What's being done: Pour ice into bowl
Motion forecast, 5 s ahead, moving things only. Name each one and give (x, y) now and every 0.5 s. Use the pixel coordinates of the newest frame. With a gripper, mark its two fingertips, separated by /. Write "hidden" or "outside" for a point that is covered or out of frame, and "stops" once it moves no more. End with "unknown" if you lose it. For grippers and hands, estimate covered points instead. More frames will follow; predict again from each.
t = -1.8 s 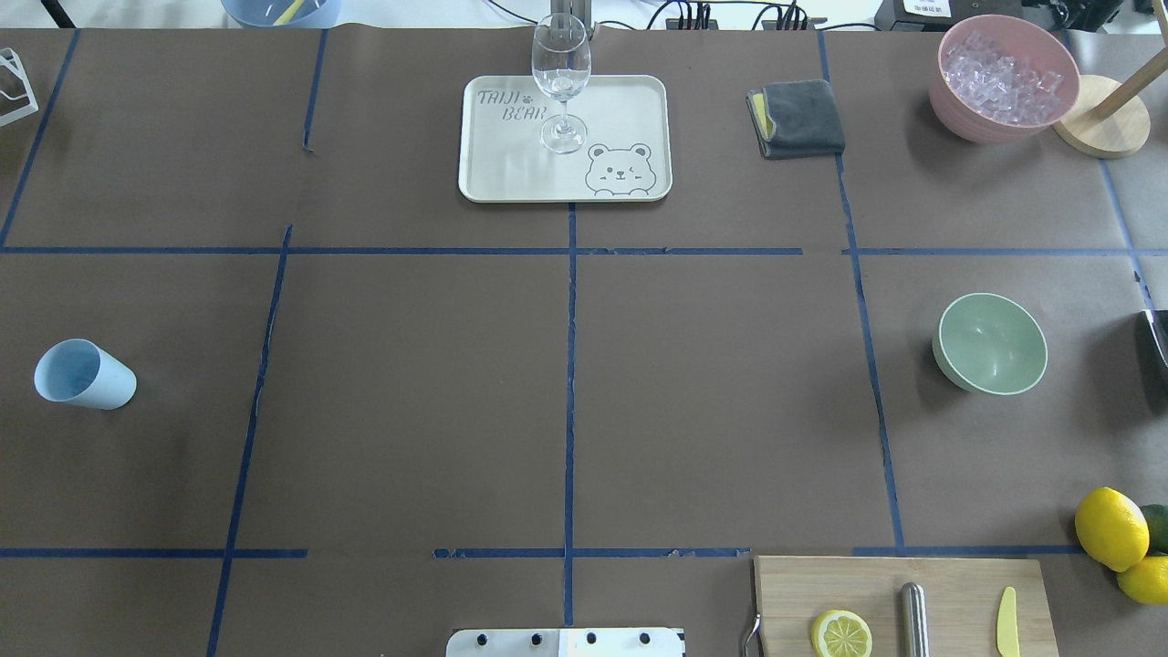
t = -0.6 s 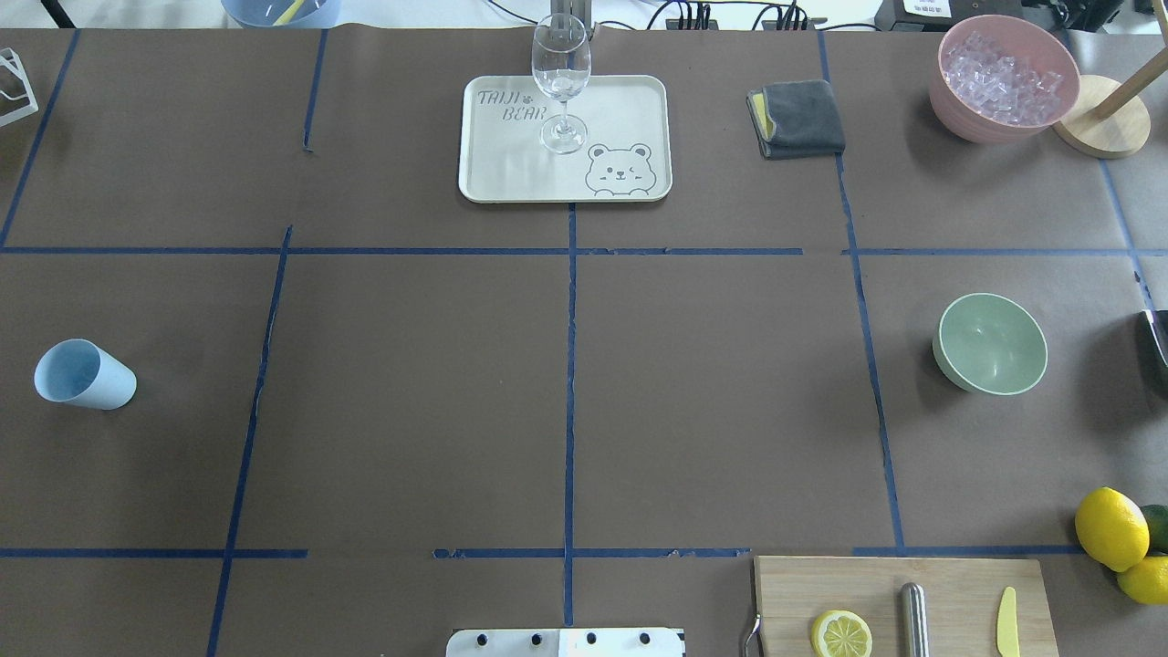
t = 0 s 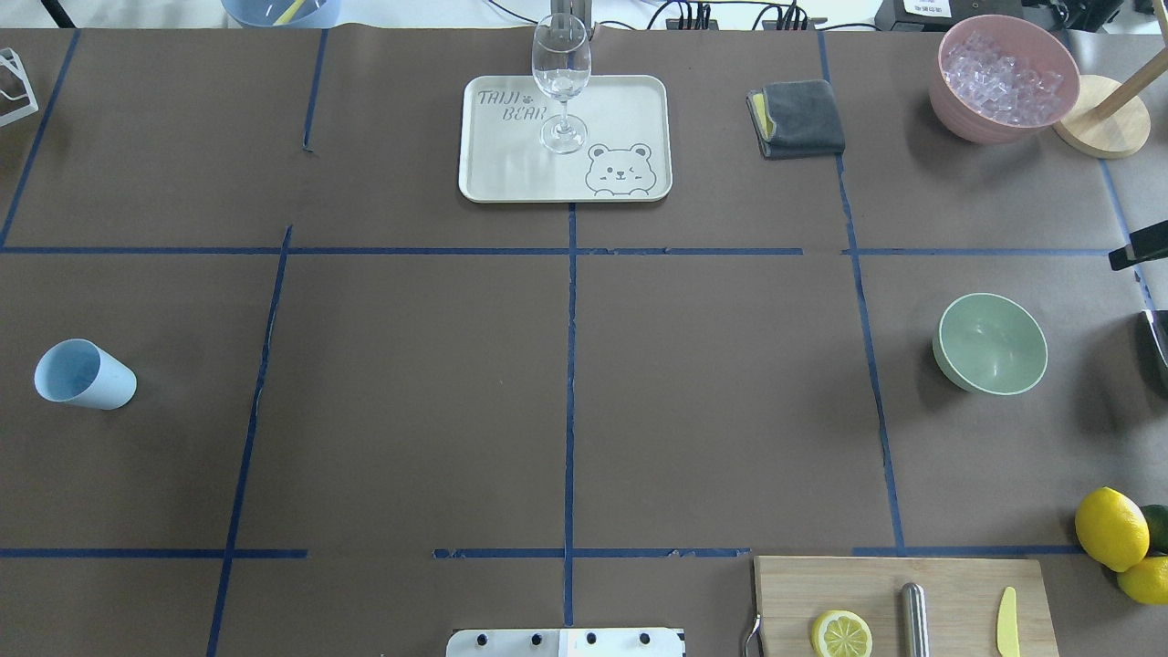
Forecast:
green bowl: (989, 343) (989, 343) (989, 343) (988, 344) (984, 348) (978, 351) (883, 312) (788, 272) (677, 270) (574, 291) (499, 300)
robot's left gripper: outside outside outside outside/(55, 341) outside/(48, 341) outside/(60, 350) (11, 413)/(87, 394) (25, 451)/(103, 432) (14, 452)/(89, 435) (23, 446)/(94, 432) (32, 442)/(103, 428)
robot's right gripper: (1111, 263)/outside (1052, 283)/(1112, 287) (1031, 299)/(1090, 305) (1011, 327)/(1068, 329) (1006, 349)/(1034, 350) (1003, 357)/(1006, 357) (934, 311)/(937, 312) (827, 269)/(830, 271) (710, 294)/(713, 296) (610, 324)/(613, 326) (531, 320)/(535, 321)

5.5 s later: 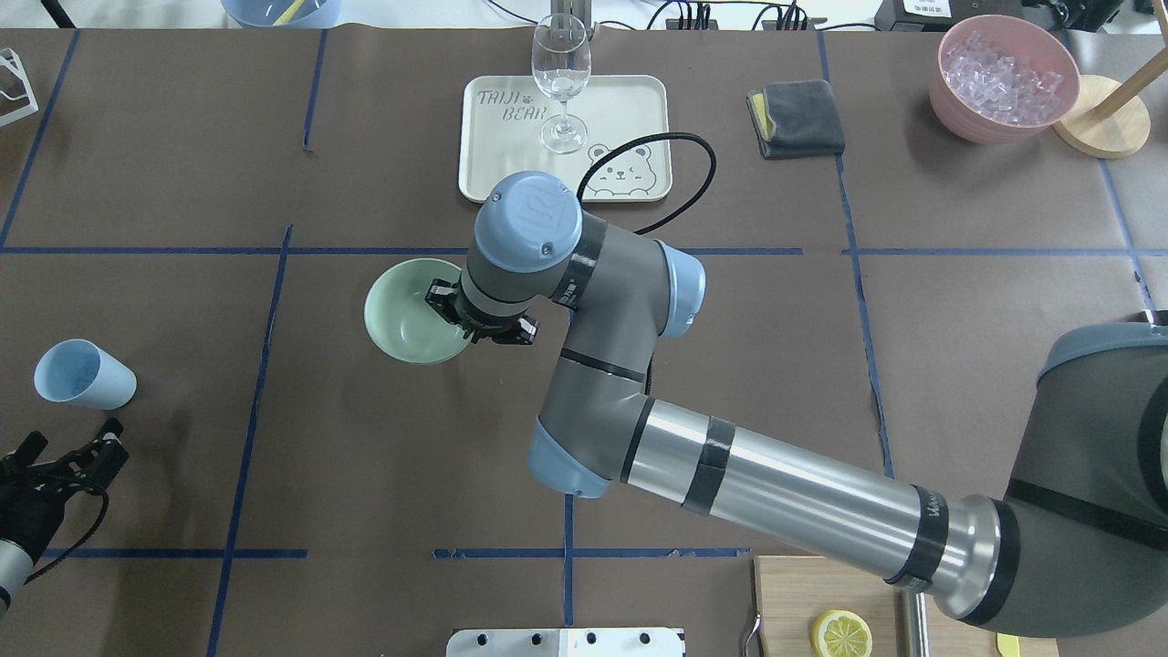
green bowl: (420, 310) (395, 335) (388, 349) stops
light blue cup: (84, 374) (84, 374) (84, 374) (81, 368) (83, 363) (83, 361) (81, 361) (77, 360) (82, 353) (100, 335) (93, 306)
robot's left gripper: (45, 435)/(115, 423) (49, 432)/(120, 421) (47, 426)/(119, 415) (39, 405)/(110, 391) (43, 386)/(115, 372) (47, 384)/(119, 370) (46, 382)/(117, 367) (51, 373)/(121, 357) (58, 360)/(125, 346) (88, 334)/(142, 328) (83, 291)/(138, 294)
robot's right gripper: (467, 336)/(471, 337) (438, 363)/(442, 364) (437, 364)/(445, 367) (415, 347)/(469, 368) (409, 342)/(475, 367) (410, 342)/(476, 367) (411, 342)/(477, 367) (408, 333)/(476, 359) (415, 332)/(482, 359) (424, 319)/(491, 347) (459, 293)/(527, 323)

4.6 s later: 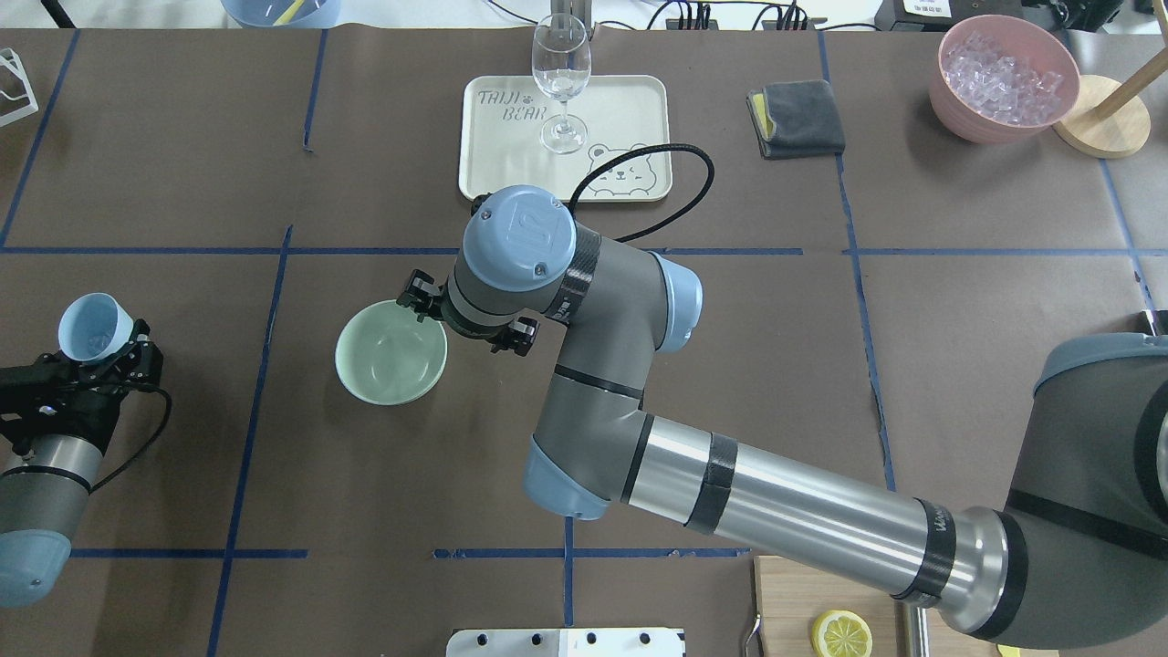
light blue cup: (102, 332) (92, 302) (114, 291) (241, 274) (294, 281) (312, 295) (304, 306) (292, 307) (287, 303) (283, 298) (277, 292)
small batch of clear ice cubes: hidden hidden (116, 302) (241, 282) (294, 287) (311, 301) (304, 312) hidden hidden (392, 356) (395, 359)
robot's left gripper: (89, 327)/(143, 323) (85, 289)/(140, 292) (138, 276)/(194, 288) (244, 260)/(298, 275) (281, 259)/(333, 280) (289, 277)/(337, 303) (273, 277)/(312, 306) (274, 272)/(300, 304) (274, 265)/(287, 297) (274, 260)/(280, 291) (272, 255)/(272, 284)
robot's right gripper: (425, 317)/(493, 344) (471, 289)/(538, 320) (582, 269)/(650, 301) (658, 265)/(727, 291) (712, 266)/(780, 286) (725, 268)/(793, 286) stops

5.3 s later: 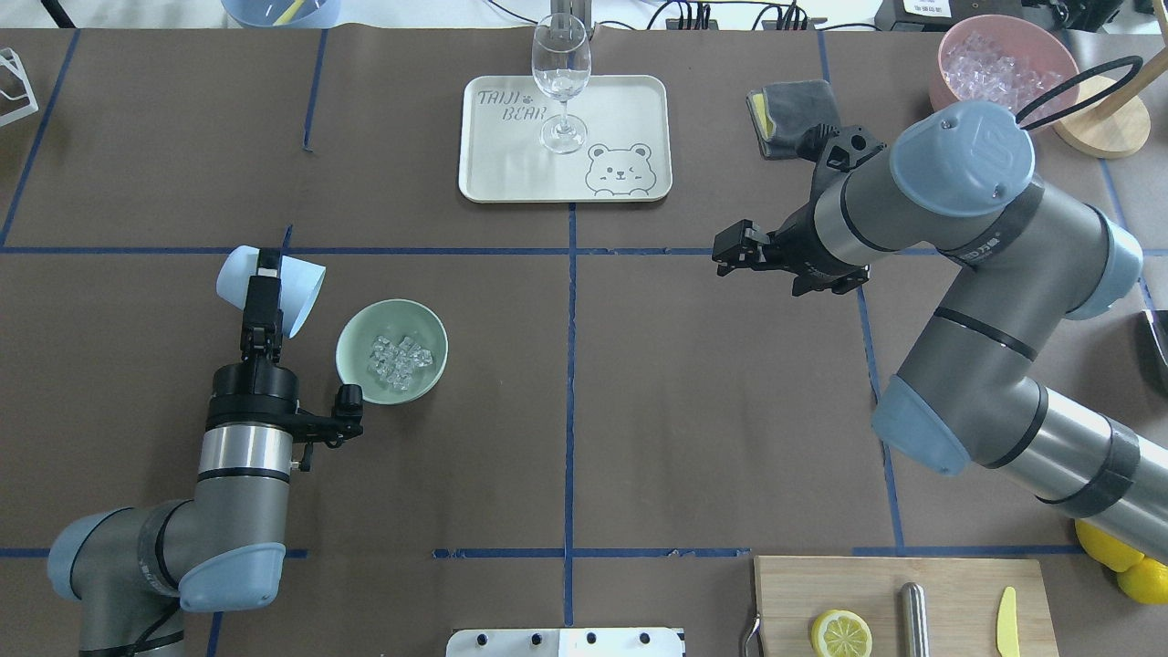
light blue cup: (274, 288) (272, 287) (199, 295) (89, 307) (43, 316) (26, 325) (24, 328) (27, 329) (30, 332) (35, 339) (50, 347)
robot's left gripper: (271, 253)/(270, 281) (269, 252)/(269, 280) (194, 260)/(204, 288) (61, 272)/(84, 299) outside/(38, 308) outside/(48, 315) (12, 297)/(77, 324) (19, 303)/(83, 325) (21, 313)/(77, 325) (29, 325)/(79, 333) (51, 335)/(102, 344)
robot's right gripper: (722, 269)/(791, 287) (720, 267)/(788, 286) (717, 267)/(786, 285) (716, 266)/(785, 285) (716, 266)/(785, 284) (716, 263)/(785, 281) (718, 258)/(787, 277) (719, 255)/(788, 274) (743, 235)/(812, 256) (750, 234)/(820, 255) (680, 264)/(751, 282)

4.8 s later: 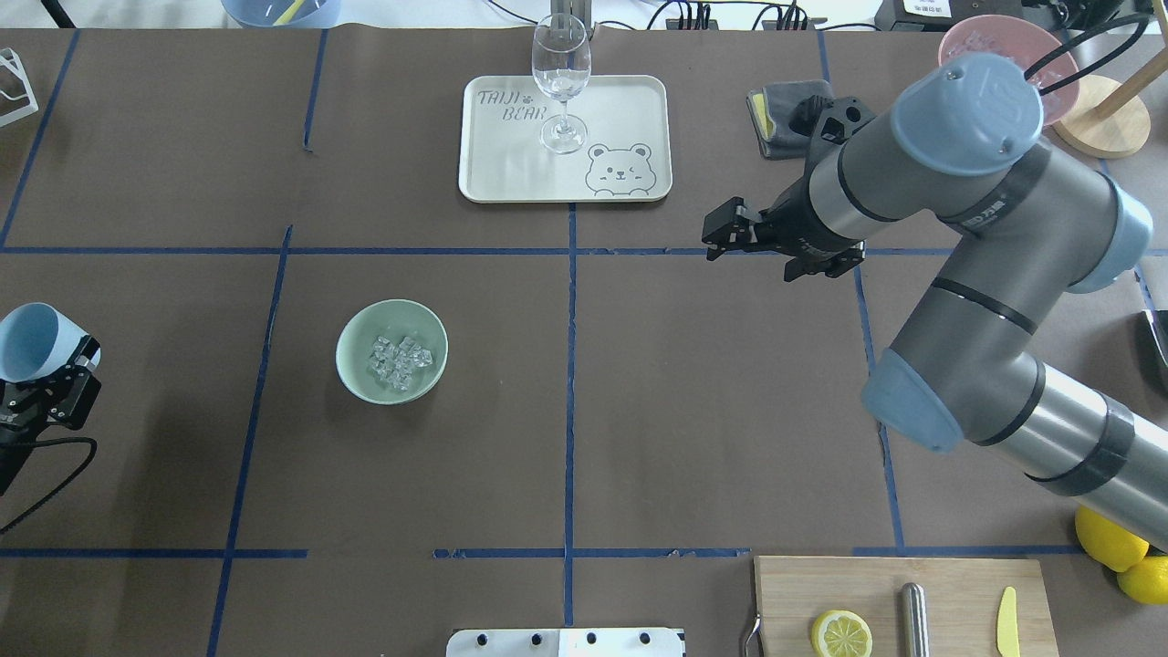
light blue cup: (44, 345) (64, 352) (71, 351) (76, 349) (81, 347) (83, 344) (84, 341) (85, 347) stops
robot's left gripper: (41, 331)/(93, 340) (68, 343)/(116, 351) (87, 345)/(133, 353) (79, 343)/(126, 350) (82, 342)/(129, 348) (71, 335)/(128, 342) (68, 331)/(134, 341) (70, 330)/(136, 341) (49, 329)/(116, 343) (40, 319)/(108, 333) (27, 298)/(97, 314)
robot's right gripper: (712, 254)/(782, 273) (610, 286)/(681, 305) (521, 305)/(593, 324) (459, 310)/(530, 329) (452, 326)/(522, 345) (448, 342)/(517, 359) (436, 348)/(505, 364) (428, 346)/(496, 362) (422, 344)/(488, 360) (419, 347)/(486, 363) (426, 355)/(481, 367)

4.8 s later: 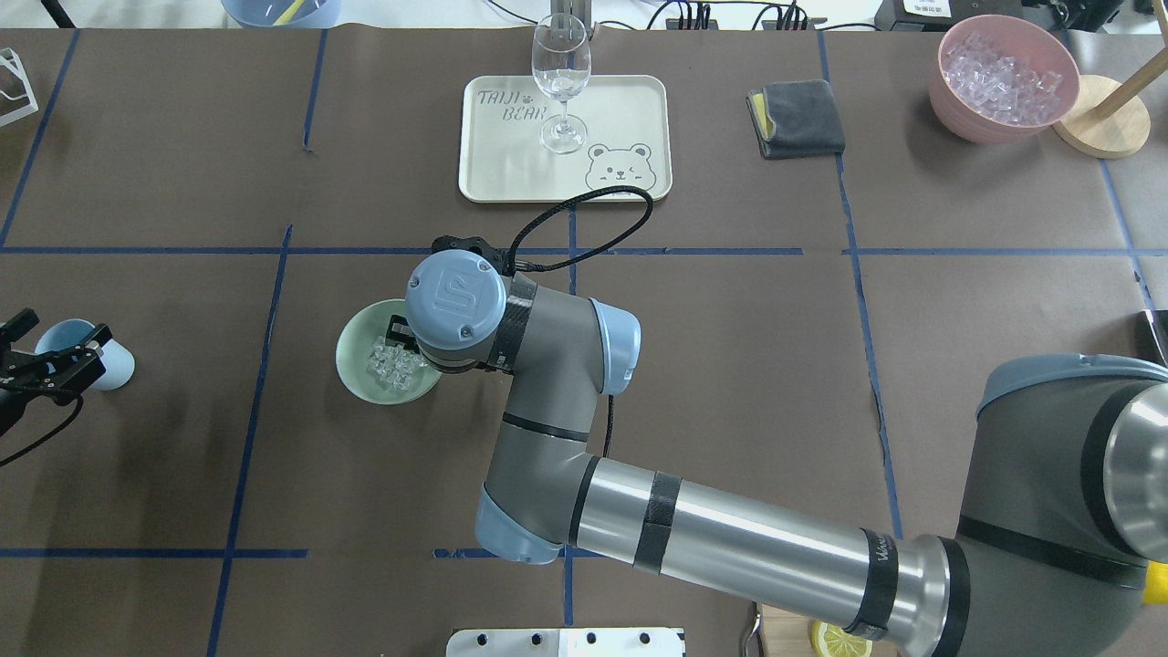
green bowl: (391, 352) (389, 348) (382, 324) (436, 290) (538, 269) (673, 275) (837, 292) (987, 310) (1007, 330) (1018, 341) (1018, 341)
small batch of clear ice cubes: (398, 361) (396, 358) (385, 338) (436, 307) (534, 287) (663, 293) (820, 309) (964, 326) (985, 344) (996, 354) (996, 354)
robot's left gripper: (35, 306)/(103, 321) (3, 277)/(74, 296) outside/(46, 271) outside outside outside outside outside outside outside outside
robot's right gripper: (422, 351)/(486, 366) (443, 362)/(456, 365) (434, 351)/(437, 352) (475, 303)/(479, 304) (655, 272)/(659, 273) (810, 256)/(813, 256) (955, 264)/(959, 264) (1026, 311)/(1029, 311) (1051, 339)/(1063, 338) (1052, 314)/(1112, 312) (1141, 284)/outside

